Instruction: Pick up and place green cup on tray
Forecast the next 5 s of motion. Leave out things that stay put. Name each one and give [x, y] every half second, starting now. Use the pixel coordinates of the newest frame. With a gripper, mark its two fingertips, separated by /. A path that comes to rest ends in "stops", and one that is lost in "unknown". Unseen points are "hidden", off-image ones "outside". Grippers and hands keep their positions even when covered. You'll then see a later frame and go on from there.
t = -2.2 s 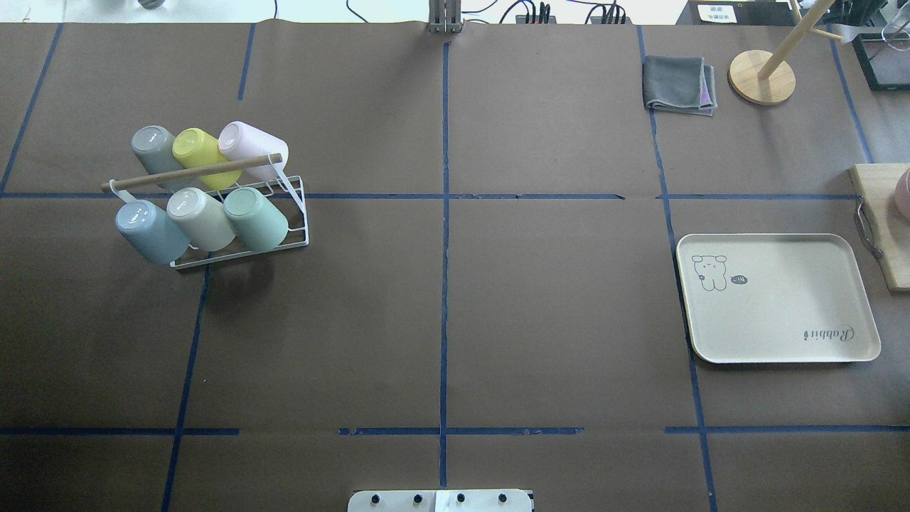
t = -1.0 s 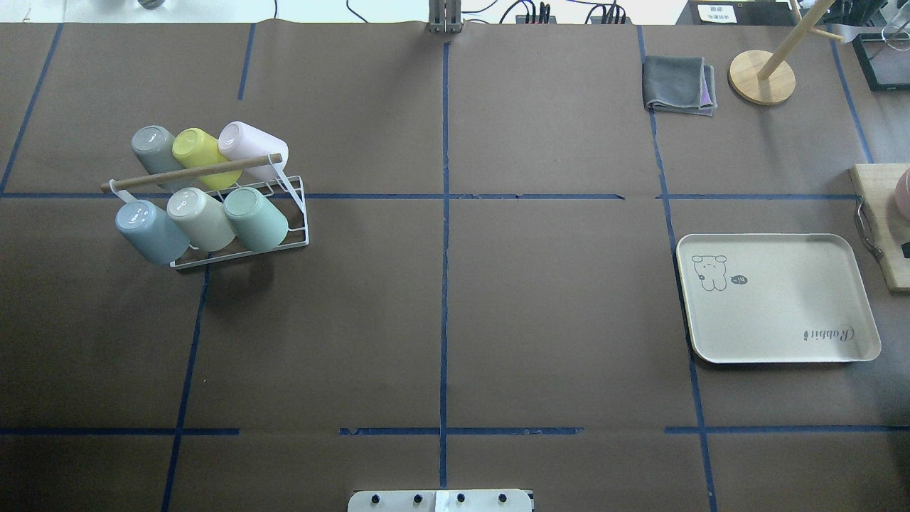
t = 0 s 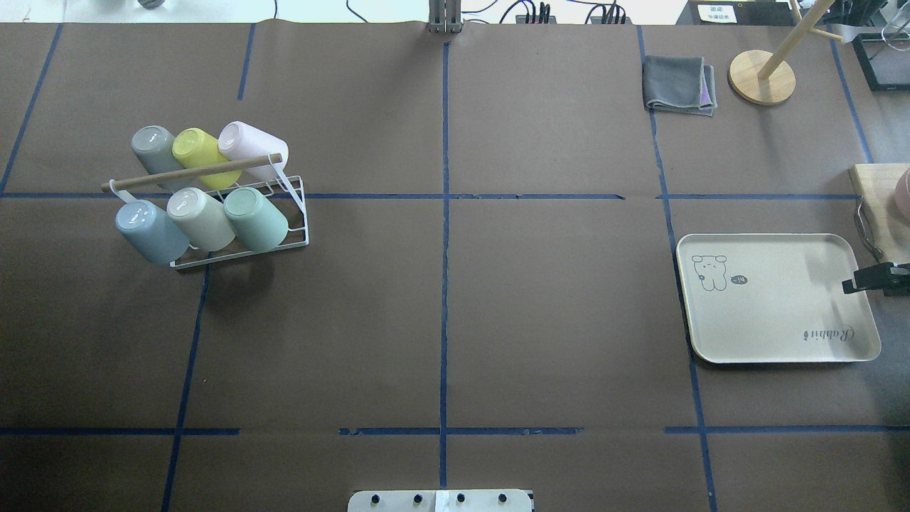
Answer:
cream rabbit tray: [776, 297] [773, 297] [769, 296] [756, 293] [704, 280] [651, 268] [552, 262] [476, 265] [451, 283] stops
robot's right gripper: [844, 289]/[884, 291] [845, 296]/[874, 298] [855, 298]/[858, 298] [849, 296]/[851, 296] [822, 283]/[824, 283] [735, 264]/[737, 265] [629, 263]/[630, 263] [566, 268]/[568, 268] [540, 289]/[542, 289] [533, 289]/[548, 291] [568, 246]/[618, 250]

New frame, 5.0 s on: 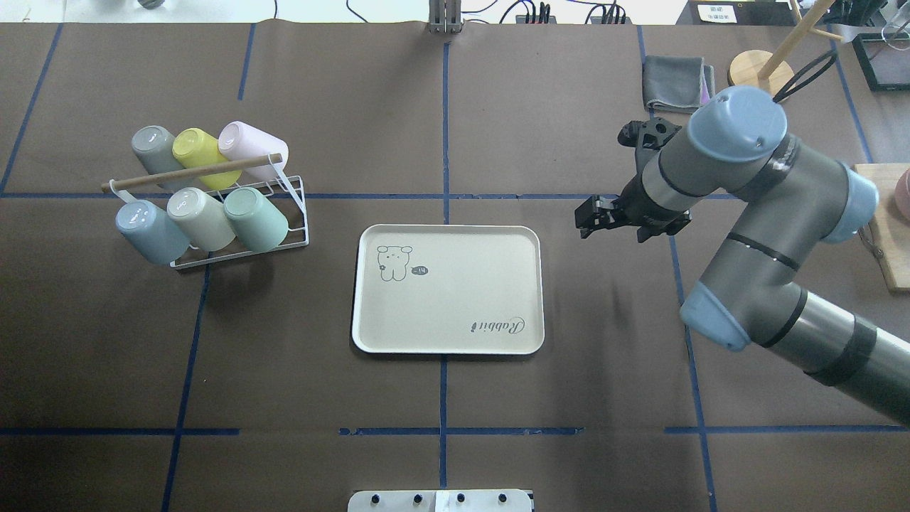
robot's left gripper: outside outside outside outside outside [5, 64]/[39, 117] [130, 58]/[154, 118] [187, 94]/[188, 161] [218, 126]/[187, 185] [232, 150]/[183, 197] [250, 176]/[200, 218]
robot's right gripper: [573, 242]/[624, 246] [710, 192]/[766, 183] outside outside outside stops

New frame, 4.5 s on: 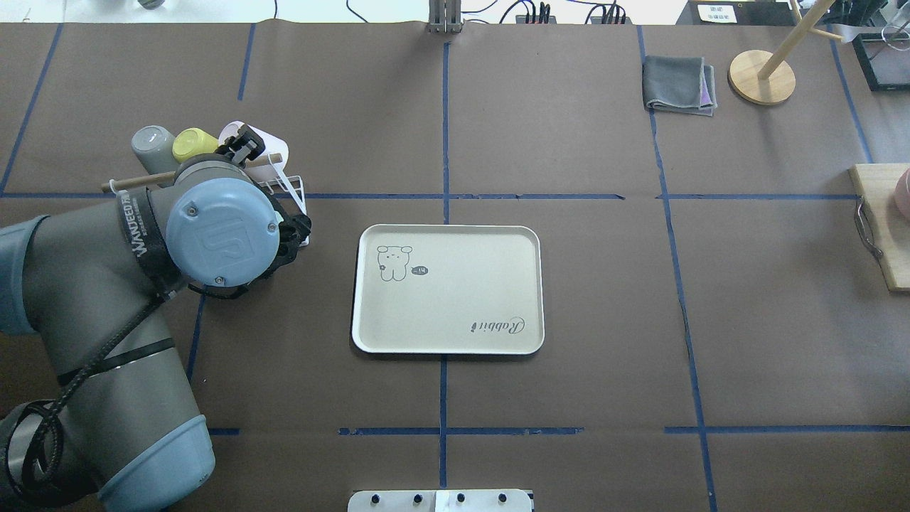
green cup: hidden hidden hidden [256, 219] [256, 219] [256, 219] [254, 217] [250, 212] [244, 206] [237, 201] hidden
robot's left gripper: [231, 148]/[183, 196] [249, 175]/[199, 217] [257, 184]/[210, 225] [270, 184]/[226, 223] [269, 189]/[228, 229] [269, 200]/[231, 240] [269, 201]/[234, 242] [264, 200]/[237, 232] [262, 191]/[235, 222] [248, 178]/[220, 212] [224, 147]/[200, 189]

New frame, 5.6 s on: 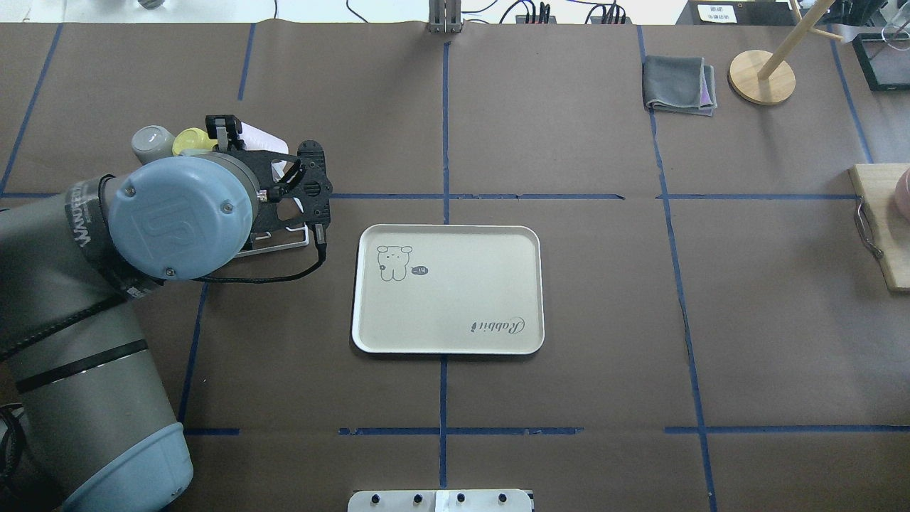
green cup: hidden [303, 175] [331, 178] [372, 202] [416, 233] [443, 248] [448, 251] [449, 255] [449, 257] [438, 270] [438, 270]
robot's left gripper: [240, 151]/[247, 201] [283, 149]/[310, 195] [341, 156]/[377, 193] [392, 197]/[424, 228] [417, 222]/[448, 252] [438, 230]/[469, 261] [437, 233]/[471, 267] [437, 238]/[470, 271] [436, 239]/[469, 273] [436, 233]/[473, 272] [434, 213]/[472, 255]

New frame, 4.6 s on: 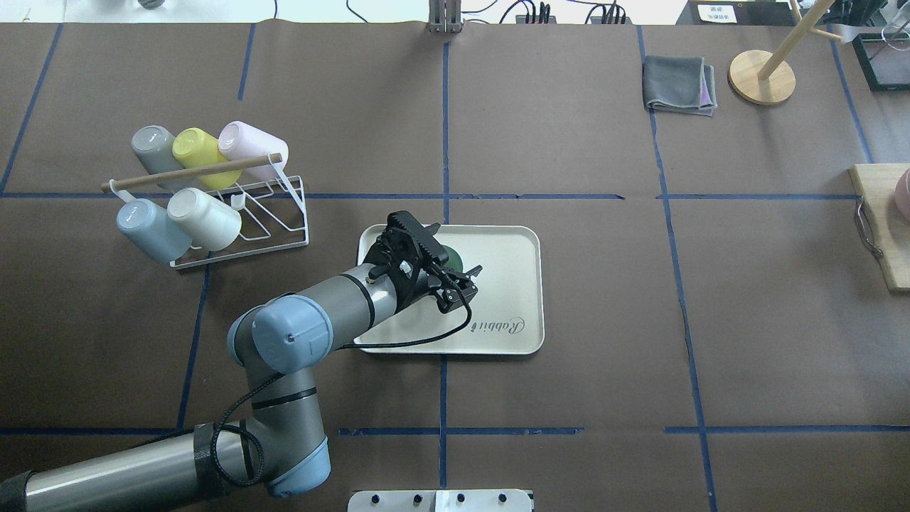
robot's left gripper: [438, 230]/[476, 268] [425, 210]/[463, 252] [344, 173]/[381, 222] [226, 127]/[258, 188] [49, 82]/[98, 134] outside outside outside stops

